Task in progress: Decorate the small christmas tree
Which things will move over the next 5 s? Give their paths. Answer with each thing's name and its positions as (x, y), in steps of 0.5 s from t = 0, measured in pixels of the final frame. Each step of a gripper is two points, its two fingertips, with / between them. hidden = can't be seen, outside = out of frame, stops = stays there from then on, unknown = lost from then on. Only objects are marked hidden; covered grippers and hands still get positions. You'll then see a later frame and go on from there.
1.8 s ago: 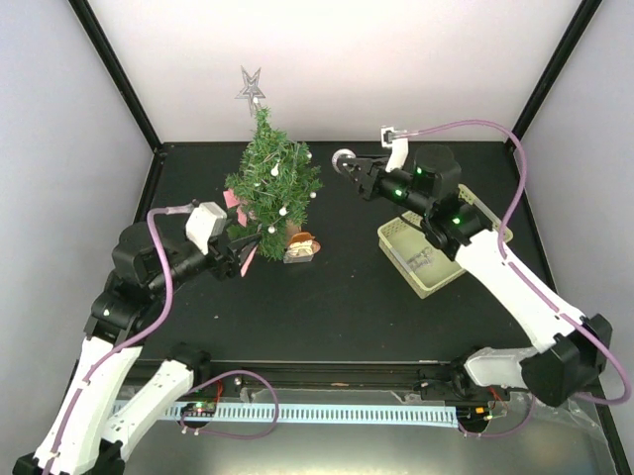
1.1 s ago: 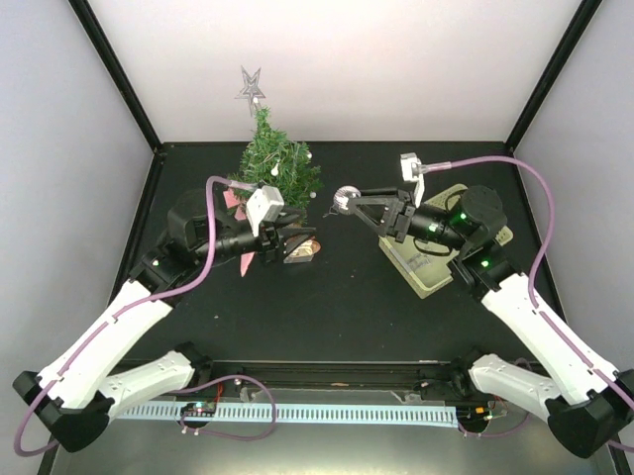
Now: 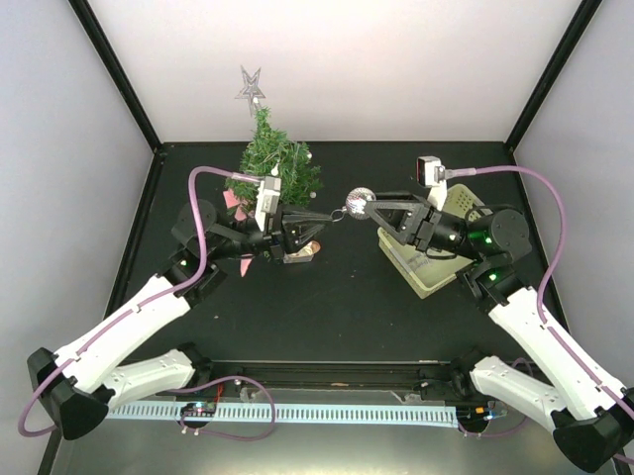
silver ball ornament: (361, 203) (358, 185) (355, 167) (348, 182) (318, 216) (299, 236) (257, 239) (232, 234) (228, 228) (225, 229) (224, 232)
small Christmas tree with star: (273, 190) (273, 190) (273, 190) (273, 190) (273, 190) (273, 190) (273, 190) (273, 190) (273, 190) (269, 194) (261, 198)
robot's left gripper: (330, 219)/(330, 219) (328, 189)/(328, 189) (334, 174)/(334, 174) (325, 187)/(325, 187) (311, 216)/(311, 216) (288, 226)/(288, 226) (241, 216)/(241, 216) (221, 212)/(221, 212) stops
robot's right gripper: (366, 205)/(362, 199) (353, 182)/(355, 179) (356, 166)/(360, 167) (354, 182)/(358, 180) (363, 215)/(367, 206) (352, 207)/(361, 202) (329, 200)/(337, 201) (308, 209)/(316, 211) (302, 217)/(310, 220) (298, 220)/(305, 222) (293, 232)/(301, 234)

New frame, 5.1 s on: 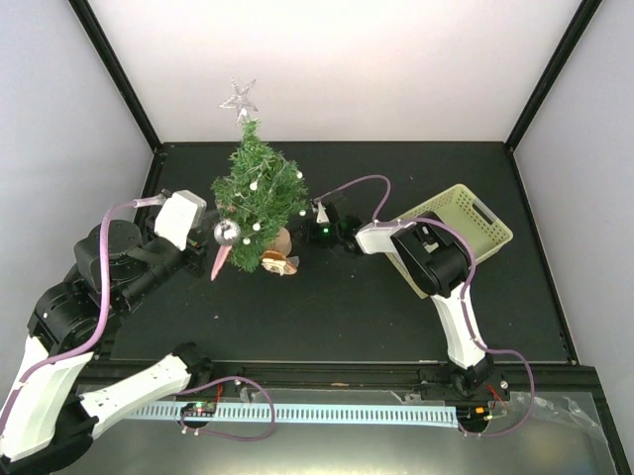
silver ball ornament: (227, 233) (239, 236) (250, 238) (272, 254) (292, 268) (294, 272) (296, 275) (298, 279) (305, 289) (308, 285) (301, 267)
robot's left gripper: (217, 213)/(217, 213) (225, 217)/(225, 217) (244, 229)/(244, 229) (270, 249)/(270, 249) (290, 265)/(290, 265) (297, 269)/(297, 269) (301, 272)/(301, 272) (301, 273)/(301, 273) (302, 273)/(302, 273) (302, 273)/(302, 273) (295, 252)/(295, 252)
robot's right gripper: (291, 234)/(299, 236) (281, 246)/(289, 247) (286, 247)/(295, 248) (320, 227)/(329, 224) (332, 245)/(335, 230) (321, 278)/(320, 269) (307, 279)/(307, 270) (303, 277)/(303, 277) (303, 280)/(302, 274) (304, 272)/(304, 272) (298, 253)/(298, 253)

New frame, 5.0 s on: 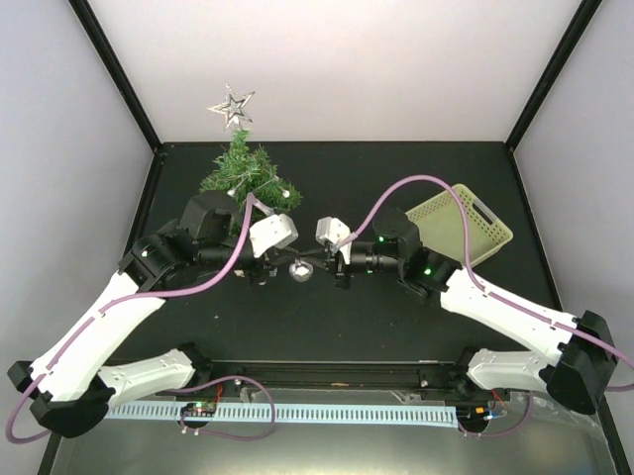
silver ball ornament: (301, 269) (296, 248) (291, 244) stops
robot's left gripper: (295, 254)/(295, 254) (294, 237)/(294, 237) (289, 231)/(289, 231) (286, 230)/(286, 230) (281, 230)/(281, 230) (279, 228)/(279, 228) (278, 227)/(278, 227) (275, 228)/(279, 231) (279, 228)/(284, 232) (277, 211)/(288, 218) (236, 197)/(274, 224)
robot's right gripper: (299, 255)/(299, 255) (298, 232)/(298, 232) (295, 229)/(295, 229) (292, 226)/(292, 226) (289, 225)/(289, 225) (287, 223)/(287, 223) (288, 222)/(288, 222) (289, 221)/(290, 218) (289, 227)/(292, 220) (292, 231)/(297, 221) (321, 225)/(338, 207)

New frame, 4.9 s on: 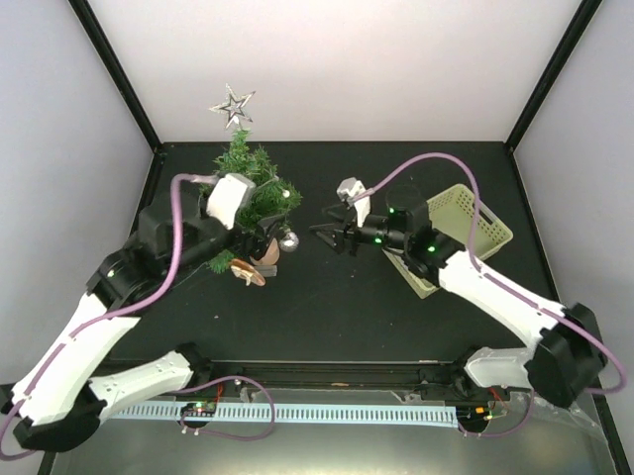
robot's left gripper: (247, 193)/(282, 217) (225, 237)/(260, 263) (211, 244)/(247, 273) (206, 244)/(243, 273) (184, 241)/(227, 267) (181, 240)/(223, 265) (183, 240)/(225, 266) (184, 240)/(226, 266) (187, 239)/(229, 266) stops
robot's right gripper: (312, 229)/(323, 212) (377, 205)/(402, 198) (414, 234)/(436, 241) (421, 240)/(443, 255) (417, 249)/(436, 266) (424, 243)/(434, 252) (433, 242)/(438, 246) (425, 241)/(439, 259) (421, 242)/(432, 262) (429, 243)/(435, 254) (432, 246)/(433, 249)

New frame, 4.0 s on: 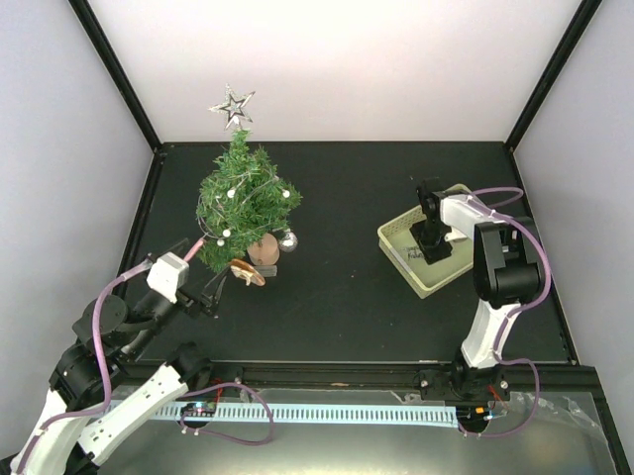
silver lettering ornament: (419, 252) (417, 252) (416, 251) (414, 250) (412, 249) (411, 248) (409, 248) (407, 248) stops
robot's left gripper: (188, 239)/(229, 266) (186, 238)/(227, 265) (188, 237)/(230, 264) (190, 238)/(231, 265) (190, 239)/(231, 266) (186, 240)/(227, 269) (186, 240)/(227, 269) (186, 240)/(227, 268) (186, 240)/(227, 268) (196, 239)/(235, 269) (247, 231)/(268, 258)
robot's right gripper: (421, 243)/(431, 262) (429, 243)/(435, 254) (432, 246)/(434, 249) (431, 244)/(435, 249) (420, 229)/(437, 247) (413, 232)/(430, 250) (408, 229)/(424, 246) (409, 227)/(426, 242) (398, 224)/(413, 239) (402, 217)/(421, 227) (402, 233)/(420, 241)

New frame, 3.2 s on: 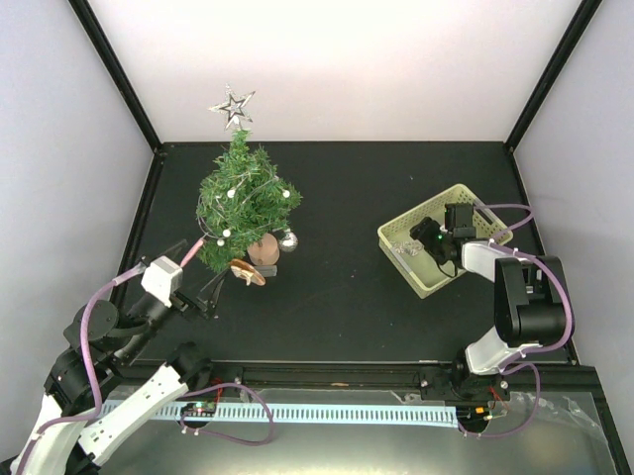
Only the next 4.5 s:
robot's left gripper: (186, 240)/(227, 269) (186, 240)/(227, 268) (186, 240)/(227, 268) (212, 239)/(247, 271) (276, 225)/(291, 248) (333, 219)/(346, 237) (356, 233)/(366, 245) (376, 240)/(381, 246) (376, 250)/(380, 254) (372, 257)/(376, 261)
robot's right gripper: (412, 229)/(429, 246) (404, 226)/(421, 240) (397, 222)/(411, 236) (402, 223)/(422, 232) (401, 233)/(419, 241) (395, 235)/(409, 243) (390, 230)/(402, 238) (401, 235)/(415, 242) (399, 238)/(413, 246) (393, 237)/(407, 245)

